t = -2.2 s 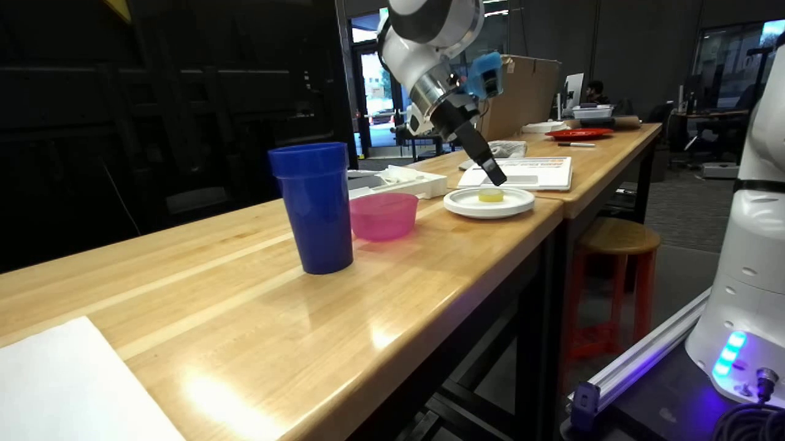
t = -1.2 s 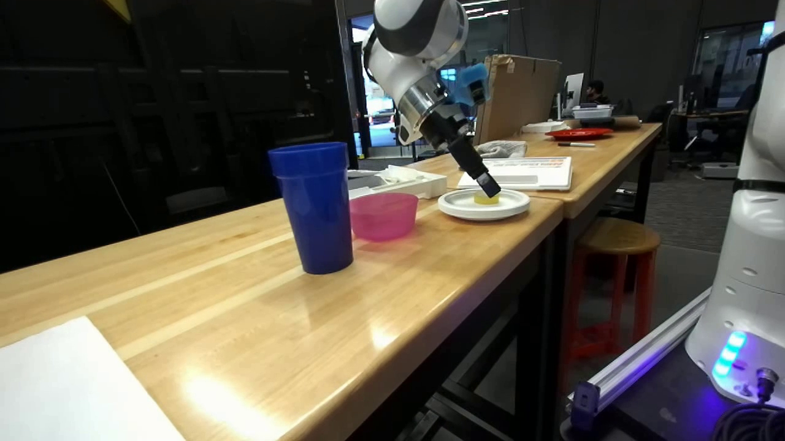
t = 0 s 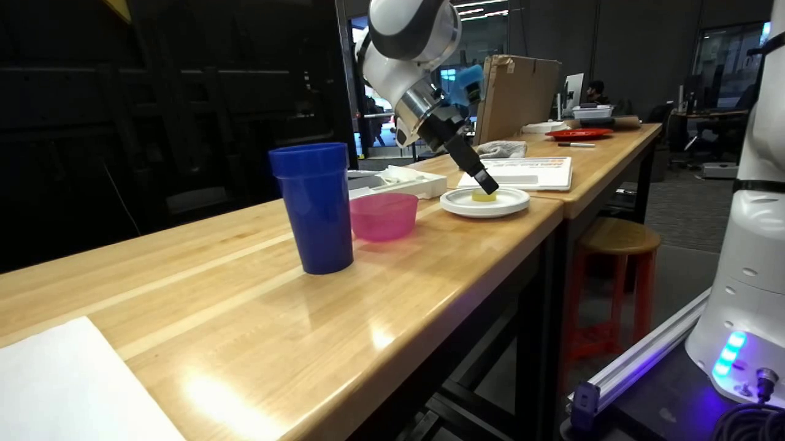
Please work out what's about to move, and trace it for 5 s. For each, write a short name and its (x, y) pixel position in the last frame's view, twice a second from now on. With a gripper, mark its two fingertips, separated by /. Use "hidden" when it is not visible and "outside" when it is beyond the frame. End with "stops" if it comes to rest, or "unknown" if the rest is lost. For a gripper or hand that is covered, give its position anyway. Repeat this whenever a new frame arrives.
yellow tape roll: (483, 195) (483, 195) (483, 195) (484, 195) (488, 194) (490, 194) (492, 195) (486, 189) (477, 178) (480, 168) (486, 162)
gripper: (494, 189)/(496, 191) (491, 186)/(493, 189) (490, 190)/(492, 193) (491, 189)/(493, 192) (494, 192)/(495, 194) (495, 195)/(496, 197) (498, 197)/(498, 197) (493, 192)/(493, 192) (481, 178)/(480, 178) (482, 167)/(481, 165) (490, 164)/(490, 162)

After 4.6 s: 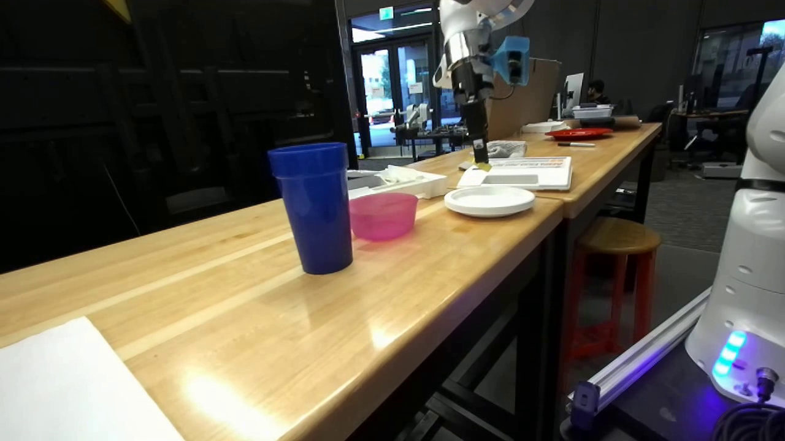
yellow tape roll: (481, 167) (487, 161) (492, 157) (489, 160) (486, 163) (480, 163) (467, 159) (462, 162) (455, 154) (448, 147) (430, 153)
gripper: (483, 165)/(483, 164) (491, 163)/(492, 161) (496, 158)/(497, 156) (493, 162)/(494, 160) (490, 167)/(491, 164) (485, 165)/(486, 163) (471, 161)/(473, 158) (465, 164)/(468, 161) (461, 154)/(464, 151) (453, 149)/(456, 146) (431, 155)/(434, 154)

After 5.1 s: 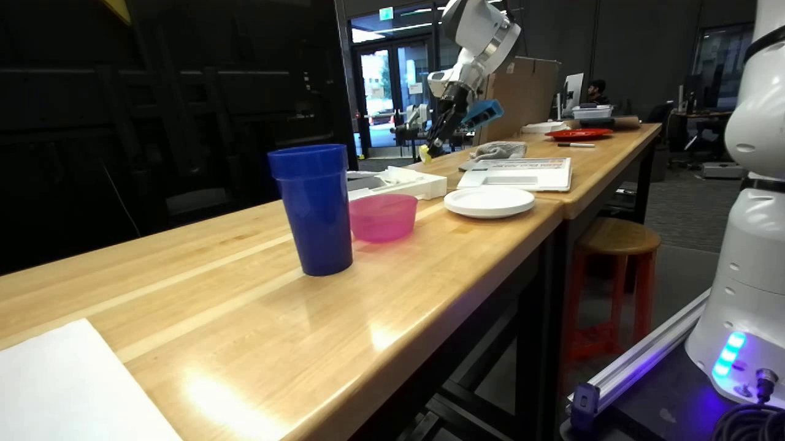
yellow tape roll: (426, 154) (429, 150) (433, 151) (438, 154) (439, 164) (439, 167) (438, 167) (438, 168) (433, 168) (426, 168) (416, 168)
gripper: (429, 157)/(431, 156) (431, 154)/(433, 154) (437, 157)/(439, 157) (441, 158)/(444, 159) (441, 170)/(444, 171) (439, 174)/(442, 175) (439, 173)/(442, 174) (437, 173)/(446, 176) (435, 172)/(453, 175) (436, 166)/(455, 169) (442, 142)/(463, 147)

